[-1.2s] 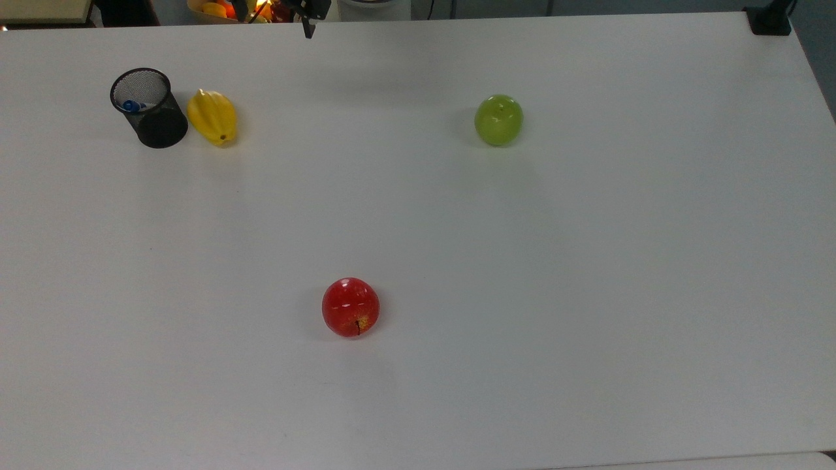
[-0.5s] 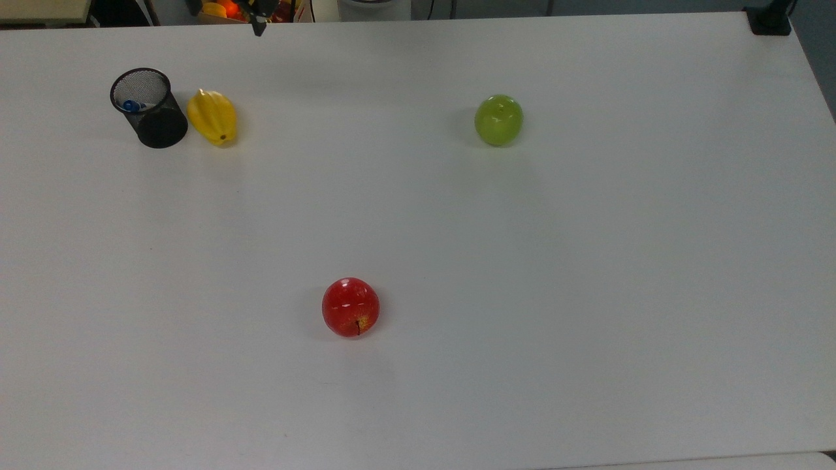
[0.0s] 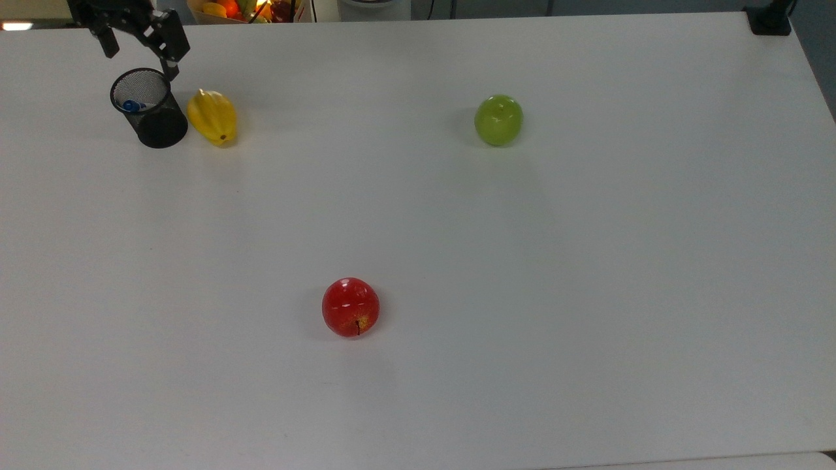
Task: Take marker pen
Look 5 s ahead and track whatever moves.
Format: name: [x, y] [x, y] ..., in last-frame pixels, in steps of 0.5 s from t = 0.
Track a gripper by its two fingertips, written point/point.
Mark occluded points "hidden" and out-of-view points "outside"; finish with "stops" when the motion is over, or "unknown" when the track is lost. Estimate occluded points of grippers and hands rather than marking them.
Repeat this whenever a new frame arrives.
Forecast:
blue and white marker pen: [148, 114] [148, 114] [148, 114] [148, 114] [146, 113] [141, 111] [126, 99] [120, 72] [169, 53] [258, 50] [310, 62]
gripper: [120, 54]/[175, 75] [101, 89]/[153, 109] [115, 102]/[153, 113] [125, 106]/[154, 112] [122, 102]/[139, 105] [123, 102]/[133, 104] [101, 90]/[111, 92] [93, 57]/[104, 60] [151, 40]/[161, 41] [241, 47]/[251, 47] [315, 61]/[325, 60]

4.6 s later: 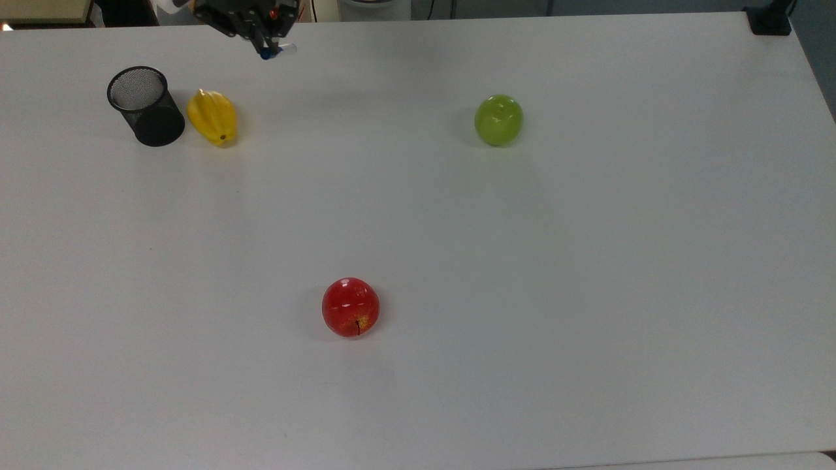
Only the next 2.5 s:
blue and white marker pen: [280, 51] [321, 66] [345, 87] [352, 101] stops
gripper: [262, 49]/[272, 49] [327, 70]/[336, 70] [340, 97]/[349, 96] [340, 113]/[362, 112] [309, 108]/[361, 107] [254, 53]/[315, 57]

